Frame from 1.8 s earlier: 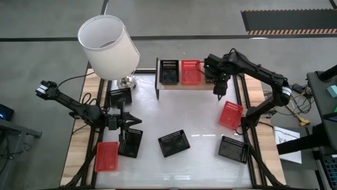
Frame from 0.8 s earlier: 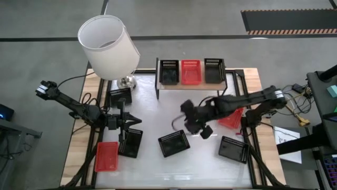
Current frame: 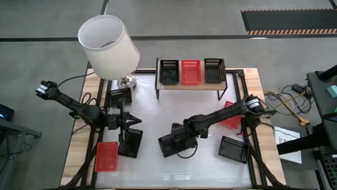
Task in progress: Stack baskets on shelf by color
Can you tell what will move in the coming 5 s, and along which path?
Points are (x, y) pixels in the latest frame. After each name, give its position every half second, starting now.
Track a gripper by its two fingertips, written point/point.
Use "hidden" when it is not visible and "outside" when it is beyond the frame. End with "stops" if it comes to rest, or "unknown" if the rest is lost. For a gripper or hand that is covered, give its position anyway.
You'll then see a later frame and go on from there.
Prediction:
black plastic basket: (174, 143) (174, 143) (174, 143) (174, 142) (169, 133) (172, 104) (196, 69) (215, 69) (214, 71) stops
robot's right gripper: (189, 132)/(184, 132) (186, 135)/(181, 135) (188, 136)/(184, 136) (187, 139)/(183, 139) (182, 141)/(182, 141) (176, 111)/(176, 111) (199, 77)/(199, 77) (216, 73)/(216, 73) (215, 80)/(215, 80) (215, 82)/(215, 80) (217, 81)/(218, 77)

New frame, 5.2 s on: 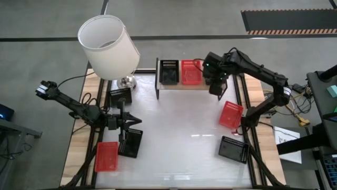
black plastic basket: (131, 143) (131, 143) (131, 143) (131, 143) (131, 143) (131, 143) (131, 143) (131, 143) (133, 142) (140, 140) (164, 121)
robot's left gripper: (142, 121)/(142, 121) (144, 123)/(144, 123) (148, 124)/(148, 124) (156, 131)/(156, 131) (168, 141)/(168, 141) (145, 156)/(145, 156) (135, 157)/(135, 158) (127, 152)/(126, 160) (128, 156)/(128, 157) (141, 151)/(141, 151) (160, 134)/(160, 134)
robot's right gripper: (212, 83)/(212, 80) (193, 107)/(193, 107) (187, 115)/(187, 115) (196, 111)/(196, 111) (201, 112)/(201, 112) stops

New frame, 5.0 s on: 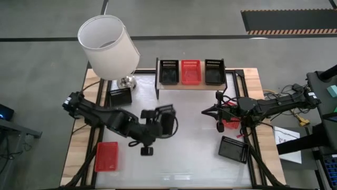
black plastic basket: (164, 121) (171, 83) (168, 64) (169, 65) (168, 68) (169, 70) stops
robot's left gripper: (160, 134)/(160, 134) (167, 96)/(167, 97) (167, 76)/(167, 76) (168, 77)/(168, 77) (167, 79)/(167, 79) (167, 79)/(167, 79) (167, 78)/(167, 80) (168, 80)/(168, 83) (171, 104)/(171, 108) (169, 123)/(169, 126) (169, 121)/(168, 125)
robot's right gripper: (201, 113)/(201, 113) (201, 113)/(201, 113) (201, 113)/(201, 113) (201, 112)/(201, 112) (201, 112)/(201, 112) (201, 112)/(201, 112) (201, 112)/(201, 112) (201, 112)/(201, 112) (201, 112)/(201, 112) (201, 112)/(201, 112) (199, 126)/(199, 126)

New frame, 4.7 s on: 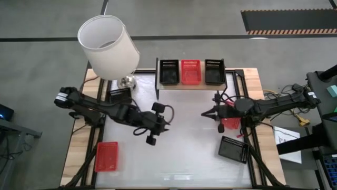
red plastic basket: (231, 115) (231, 115) (231, 115) (231, 115) (229, 118) (227, 122) (221, 126) (194, 120) (184, 87) (189, 69) (191, 67)
robot's left gripper: (170, 124)/(169, 128) (165, 119)/(164, 123) (157, 114)/(156, 118) stops
robot's right gripper: (201, 115)/(201, 115) (200, 131)/(200, 131) (219, 127)/(219, 127) (222, 127)/(225, 123) (222, 127)/(225, 123) (223, 126)/(223, 126) (214, 133)/(214, 133) (192, 133)/(192, 133) (181, 102)/(182, 102) (186, 79)/(186, 79) (188, 78)/(188, 78)

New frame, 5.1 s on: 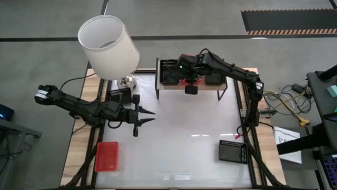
robot's right gripper: (187, 79)/(187, 79) (186, 80)/(186, 80) (187, 81)/(187, 79) (193, 90)/(194, 86) (191, 110)/(191, 109) (189, 90)/(189, 90) (195, 80)/(195, 80) (194, 82)/(194, 82) (196, 81)/(196, 81) (195, 82)/(195, 82) (197, 107)/(197, 107)

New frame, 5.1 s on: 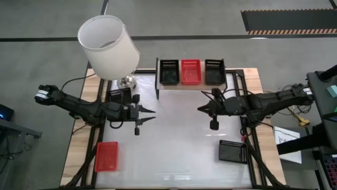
black plastic basket: (121, 97) (121, 97) (121, 97) (121, 97) (121, 98) (121, 100) (128, 109) (144, 111) (161, 102) (165, 89) (168, 77)
robot's left gripper: (156, 113)/(156, 116) (144, 110)/(146, 112) (130, 97)/(133, 98) (129, 99)/(132, 99) (129, 101)/(130, 101) (131, 104)/(131, 104) (137, 122)/(137, 122) (143, 127)/(143, 127) (157, 114)/(157, 114) (166, 96)/(166, 96) (166, 83)/(166, 83)
robot's right gripper: (197, 109)/(197, 109) (201, 111)/(201, 111) (201, 111)/(201, 111) (202, 111)/(202, 111) (202, 111)/(202, 111) (202, 111)/(202, 111) (202, 111)/(202, 111) (202, 112)/(202, 112) stops

